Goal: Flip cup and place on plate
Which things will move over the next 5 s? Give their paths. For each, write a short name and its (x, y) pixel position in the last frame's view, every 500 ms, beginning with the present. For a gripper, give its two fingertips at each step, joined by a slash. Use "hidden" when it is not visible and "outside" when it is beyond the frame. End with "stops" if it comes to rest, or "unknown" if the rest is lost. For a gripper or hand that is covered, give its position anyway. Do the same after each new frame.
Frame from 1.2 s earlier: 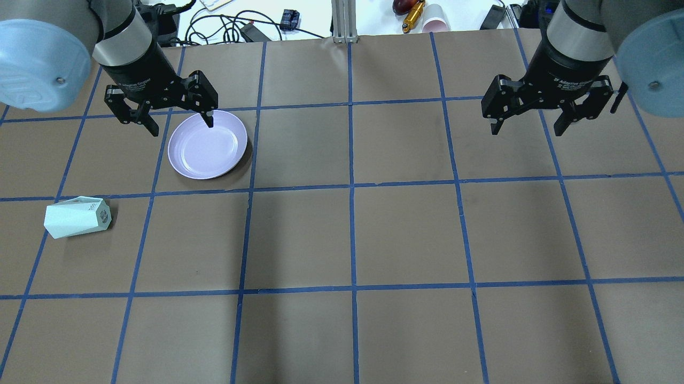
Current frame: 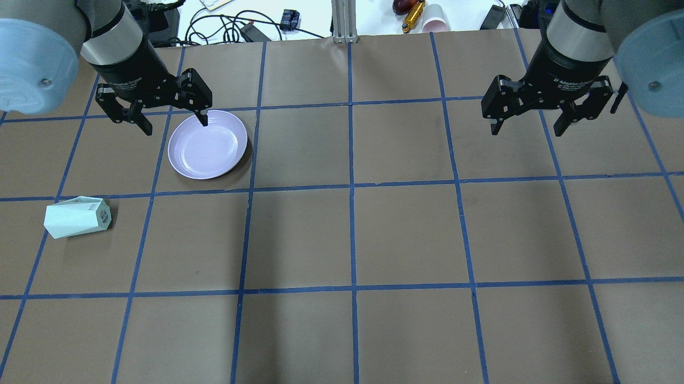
robot's left gripper: (154, 131)/(205, 123) (155, 134)/(205, 126) (144, 133)/(194, 123) (86, 132)/(135, 125) (28, 147)/(73, 141) outside/(38, 165) (4, 191)/(33, 183) (26, 201)/(48, 194) (46, 211)/(65, 202) (60, 215)/(76, 205) (70, 215)/(80, 209)

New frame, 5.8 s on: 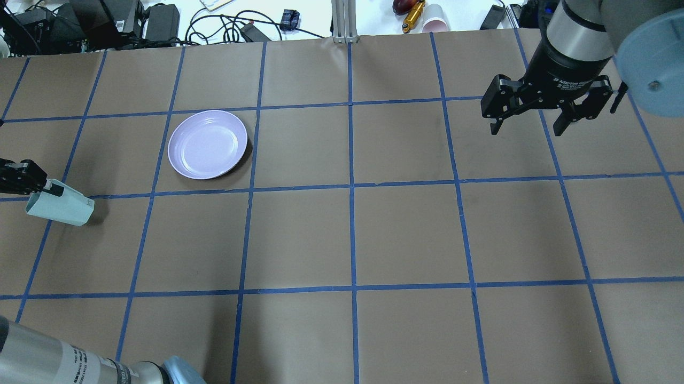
mint green hexagonal cup: (61, 204) (44, 174) (88, 135) (140, 116) (176, 117) (186, 125) (189, 129) stops
robot's left gripper: (62, 194)/(63, 193) (50, 166)/(52, 165) (94, 127)/(95, 127) (157, 107)/(158, 108) (191, 113)/(192, 114) (200, 122)/(202, 123) (203, 127)/(205, 128) (194, 125)/(213, 130) (184, 117)/(222, 119) (166, 93)/(208, 95) (153, 95)/(201, 90)

